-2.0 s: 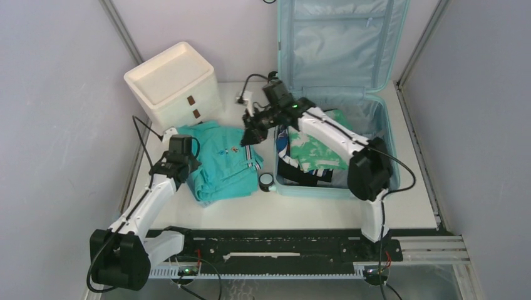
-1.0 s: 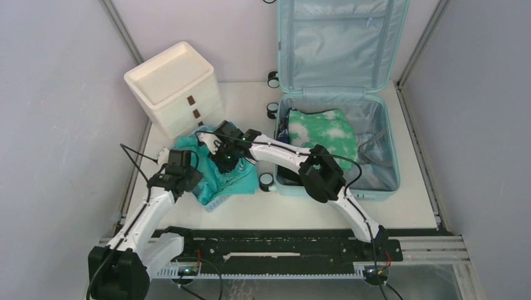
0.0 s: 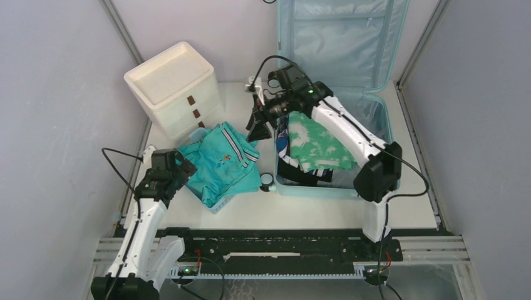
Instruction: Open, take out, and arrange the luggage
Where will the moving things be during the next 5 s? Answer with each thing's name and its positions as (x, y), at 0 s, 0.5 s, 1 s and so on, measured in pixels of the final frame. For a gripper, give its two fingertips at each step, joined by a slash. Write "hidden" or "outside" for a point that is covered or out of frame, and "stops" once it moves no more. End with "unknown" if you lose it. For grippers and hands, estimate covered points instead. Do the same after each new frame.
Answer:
teal polo shirt: (222, 164) (229, 158) (232, 156) stops
light blue plastic basket: (214, 169) (222, 163) (224, 161) stops
robot's left gripper: (176, 184)/(191, 168) (196, 178)/(200, 174) (203, 178)/(209, 172) (184, 161)/(200, 147) (219, 147)/(231, 136) (256, 132)/(268, 119) (250, 133)/(261, 120) (247, 137)/(259, 124) (249, 140)/(260, 127) (251, 142)/(263, 129) (256, 143)/(267, 130)
robot's right gripper: (247, 141)/(247, 130) (289, 138)/(298, 127) (290, 153)/(305, 140) (295, 151)/(306, 141) (308, 142)/(308, 142) (311, 140)/(311, 140) (295, 162)/(308, 146) (299, 163)/(309, 146) (302, 160)/(312, 146) (303, 163)/(312, 147) (306, 159)/(313, 148)

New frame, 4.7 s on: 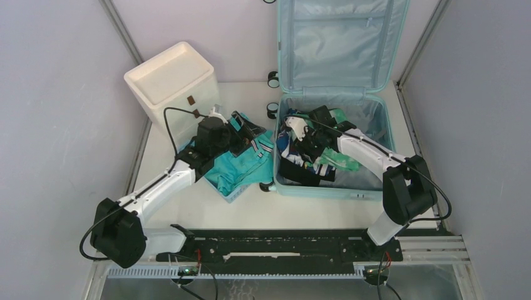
green tie-dye garment: (328, 139) (330, 140) (329, 142) (331, 141) (332, 140) (332, 139) (332, 139) (330, 139) (327, 140) (324, 140) (305, 139)
robot's left gripper: (252, 143)/(264, 130) (263, 141)/(273, 131) (282, 142)/(290, 134) (290, 140)/(299, 127) (304, 133)/(312, 118) (301, 135)/(310, 122) (298, 135)/(307, 120) (301, 138)/(311, 124) (309, 131)/(309, 131) (306, 130)/(306, 130) (284, 127)/(284, 127)
robot's right gripper: (305, 159)/(311, 149) (308, 160)/(315, 148) (312, 153)/(314, 151) (319, 145)/(319, 145) (317, 145)/(317, 145) (317, 146)/(317, 146) (317, 145)/(317, 145) (315, 146)/(315, 146) (313, 148)/(313, 147) (313, 147)/(321, 129) (321, 140)/(331, 126)

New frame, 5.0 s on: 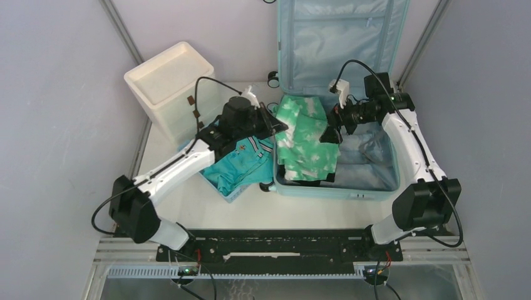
light blue plastic basket: (226, 160) (226, 160) (225, 160) (223, 160) (217, 159) stops
green tie-dye garment: (306, 139) (272, 143) (243, 146) (230, 149) (224, 150) stops
robot's left gripper: (285, 126)/(285, 126) (240, 130)/(240, 130) (212, 150)/(212, 150) (199, 157)/(199, 157) (194, 170)/(195, 168) (178, 171)/(186, 158) (210, 136)/(212, 132) (225, 144)/(226, 142) (209, 146)/(216, 141) (179, 134)/(197, 124) (199, 129)/(213, 122)
robot's right gripper: (320, 139)/(331, 126) (318, 145)/(328, 136) (317, 148)/(328, 140) (317, 149)/(328, 141) (316, 150)/(327, 142) (314, 151)/(325, 142) (314, 151)/(324, 143) (312, 151)/(322, 143) (298, 156)/(303, 138) (293, 164)/(298, 148) (297, 155)/(298, 153)

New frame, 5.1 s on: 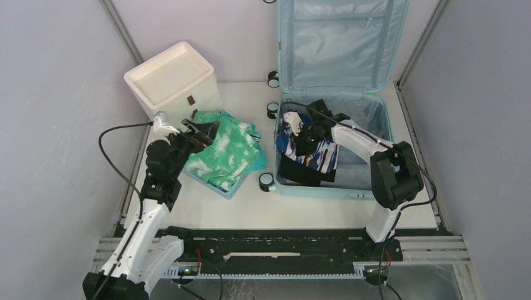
blue, white and red patterned garment: (309, 143) (313, 140) (316, 137) (317, 135) (316, 138) (315, 138) (313, 140) (307, 139) (281, 131) (261, 129) (236, 138)
robot's left gripper: (204, 129)/(217, 122) (238, 137)/(251, 132) (270, 132)/(282, 121) (285, 140)/(295, 121) (292, 138)/(301, 118) (297, 137)/(300, 130) (298, 137)/(299, 135) (292, 137)/(293, 136) (270, 130)/(271, 129) (246, 129)/(247, 129) (201, 137)/(202, 137)
robot's right gripper: (298, 153)/(299, 152) (307, 147)/(307, 146) (309, 137)/(309, 137) (307, 131)/(308, 131) (304, 134)/(304, 134) (301, 138)/(301, 138) (304, 144)/(308, 136) (313, 140)/(318, 131) stops

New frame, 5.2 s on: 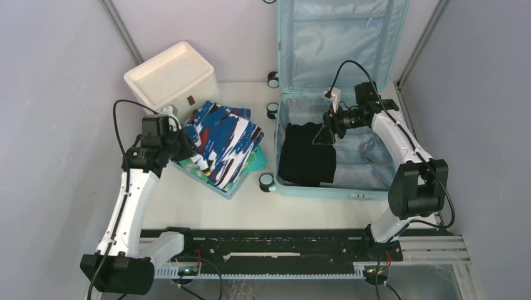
blue, white and red patterned garment: (223, 143) (217, 147) (212, 148) stops
robot's left gripper: (194, 150)/(196, 149) (184, 160)/(189, 157) (173, 145)/(180, 139) (217, 144)/(218, 143) (189, 135)/(203, 128) (182, 123)/(199, 113) (189, 132)/(203, 124) (207, 139)/(218, 134) (247, 153)/(257, 146) (274, 146)/(284, 129) (291, 150)/(302, 131)
robot's right gripper: (314, 141)/(319, 134) (313, 142)/(318, 135) (312, 143)/(318, 135) (312, 144)/(317, 136) (309, 147)/(314, 139) (297, 176)/(298, 161) (288, 172)/(291, 160) (298, 159)/(298, 159) (306, 150)/(306, 150) (310, 147)/(310, 147) (310, 146)/(310, 146)

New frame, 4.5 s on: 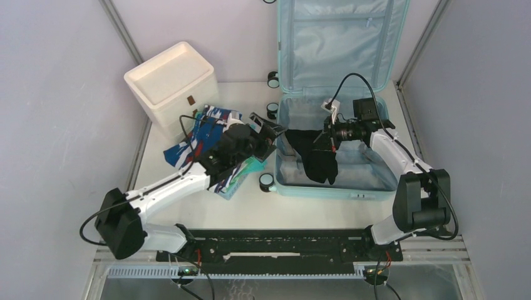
black garment: (315, 153) (316, 155) (317, 157) (319, 158) (321, 159) (323, 159) (314, 159) (289, 155) (250, 149) (227, 152) (217, 155)
robot's left gripper: (276, 145)/(286, 128) (292, 149)/(303, 130) (302, 147)/(310, 135) (308, 149)/(315, 137) (311, 150)/(318, 140) (317, 145)/(318, 145) (311, 148)/(311, 148) (294, 141)/(294, 141) (251, 137)/(251, 137) (217, 142)/(217, 142) (194, 146)/(194, 146)
robot's right gripper: (310, 147)/(310, 147) (310, 146)/(310, 146) (309, 150)/(309, 150) (311, 151)/(311, 151) (312, 149)/(312, 149) (315, 149)/(315, 149) (319, 155)/(322, 145) (326, 153)/(330, 144) stops

